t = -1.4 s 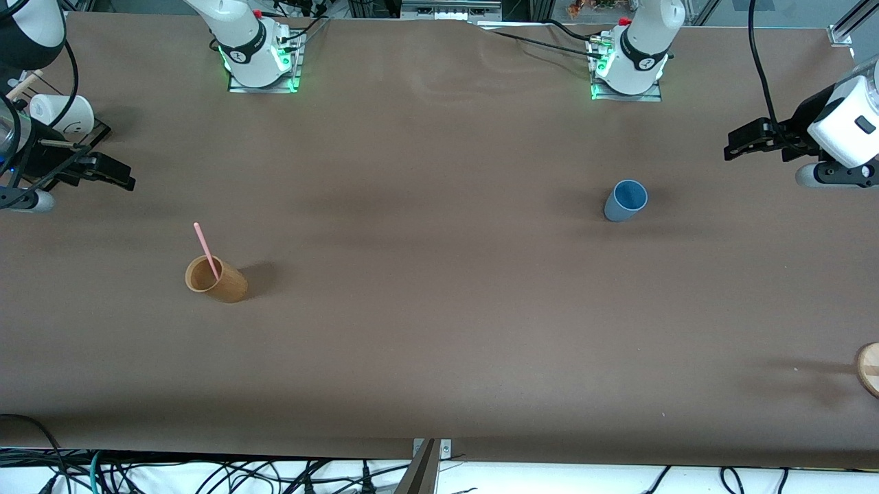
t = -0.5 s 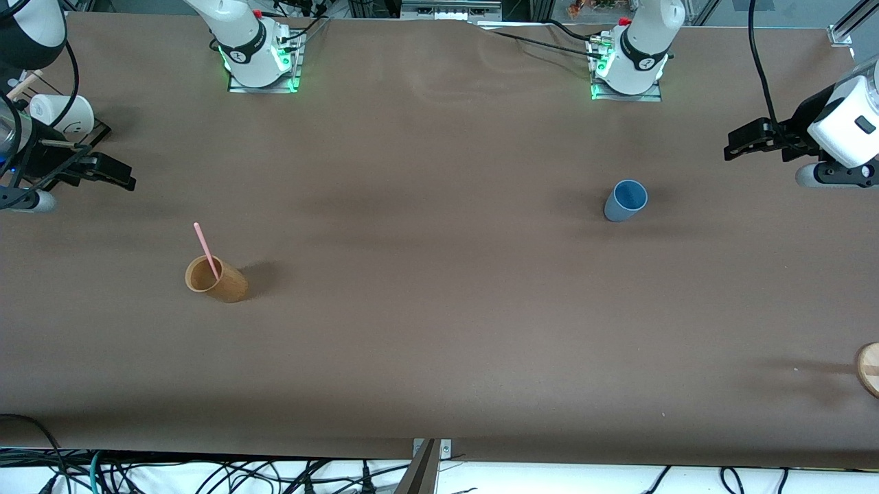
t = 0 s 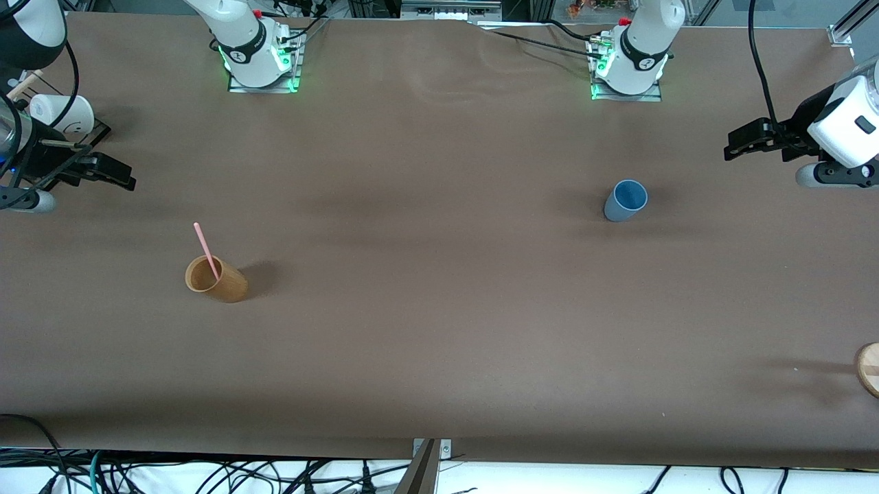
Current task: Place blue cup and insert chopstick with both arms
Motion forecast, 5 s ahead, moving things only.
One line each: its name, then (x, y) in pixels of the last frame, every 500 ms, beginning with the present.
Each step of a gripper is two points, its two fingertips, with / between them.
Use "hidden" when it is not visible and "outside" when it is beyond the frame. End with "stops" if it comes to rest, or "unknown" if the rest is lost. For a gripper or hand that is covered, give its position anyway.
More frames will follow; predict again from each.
robot's left gripper: (727, 154)/(781, 156) (727, 154)/(781, 156) (727, 154)/(781, 156) (727, 154)/(781, 156) (727, 154)/(781, 156) (727, 154)/(781, 156) (724, 162)/(777, 162) (706, 183)/(755, 184) (670, 212)/(712, 211) (650, 208)/(689, 208) (642, 203)/(680, 205)

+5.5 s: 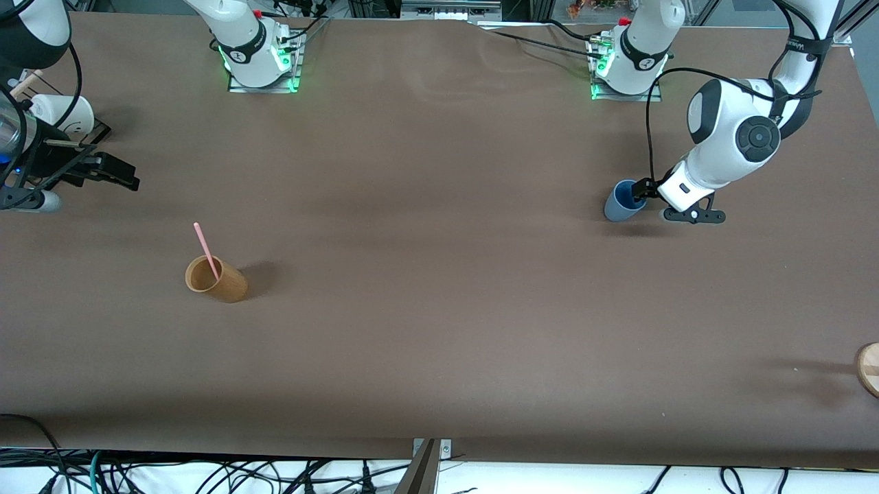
blue cup: (625, 200) (626, 200) (626, 199) (627, 204) (600, 210) (524, 216) (453, 222) (415, 224) (398, 224) stops
robot's left gripper: (637, 199)/(673, 201) (634, 198)/(667, 200) (641, 200)/(649, 200) (643, 201)/(646, 202) (618, 210)/(620, 210) (545, 209)/(547, 209) (466, 217)/(469, 217) (420, 216)/(422, 216) (405, 218)/(407, 217) (399, 222)/(412, 221) (397, 227)/(435, 221)
robot's right gripper: (85, 182)/(135, 185) (85, 182)/(135, 185) (85, 182)/(135, 185) (85, 182)/(135, 185) (85, 182)/(135, 186) (115, 199)/(168, 199) (162, 234)/(211, 230) (180, 236)/(224, 232) (168, 228)/(211, 222) (179, 231)/(211, 227) (189, 232)/(205, 229)

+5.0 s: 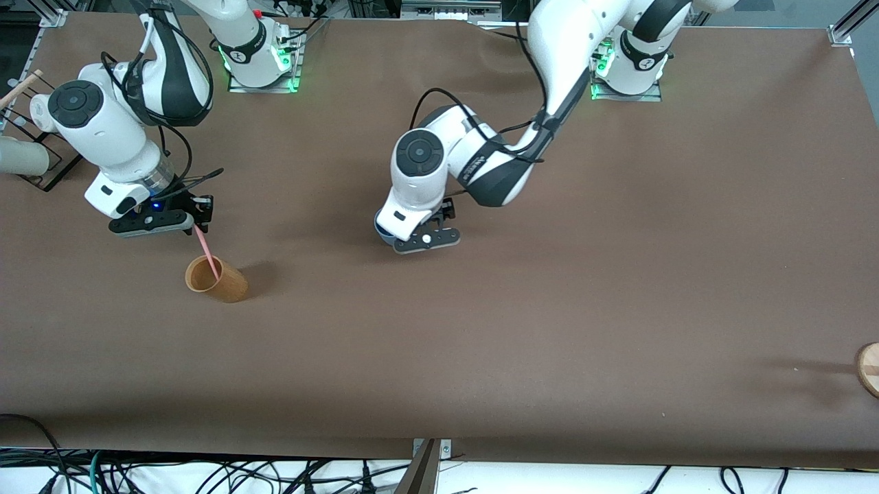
pink chopstick: (210, 258) (209, 258) (209, 258) (207, 256) (201, 252) (215, 234) (238, 217) (313, 207) (355, 197) (375, 196) (381, 200)
robot's left gripper: (397, 227)/(435, 221) (436, 251)/(480, 244) (535, 255)/(584, 256) (650, 241)/(703, 245) (730, 202)/(786, 205) (743, 161)/(798, 162) (736, 162)/(791, 163) stops
robot's right gripper: (189, 232)/(205, 229) (193, 231)/(202, 230) (195, 231)/(200, 231) (193, 233)/(198, 232) (181, 230)/(186, 230) (169, 205)/(174, 204) (218, 180)/(224, 179) (299, 172)/(305, 172) (350, 167)/(354, 168) (370, 163)/(375, 164) (373, 169)/(377, 170)

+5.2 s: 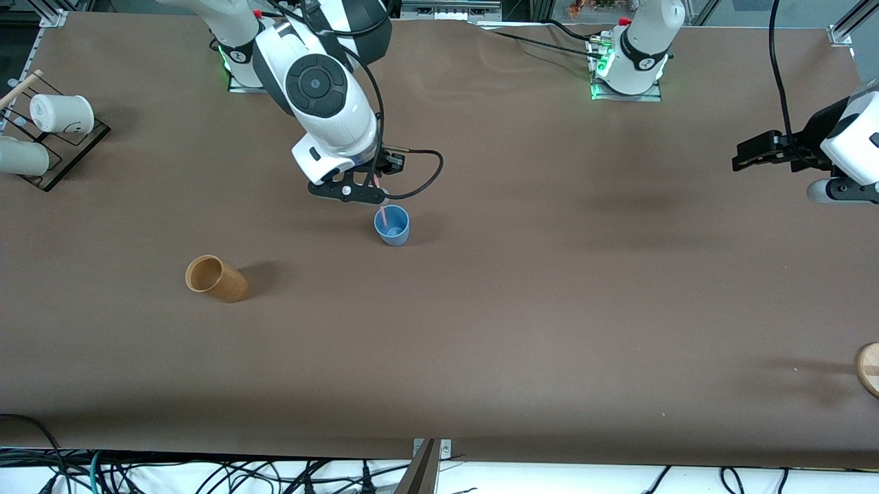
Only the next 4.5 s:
robot's right gripper: (374, 171)/(378, 171) (371, 175)/(393, 177) (331, 196)/(377, 196) (279, 218)/(326, 220) (214, 225)/(263, 229) (131, 215)/(179, 220) (79, 186)/(130, 194) (71, 163)/(120, 172) (80, 166)/(129, 174) (80, 166)/(128, 174)

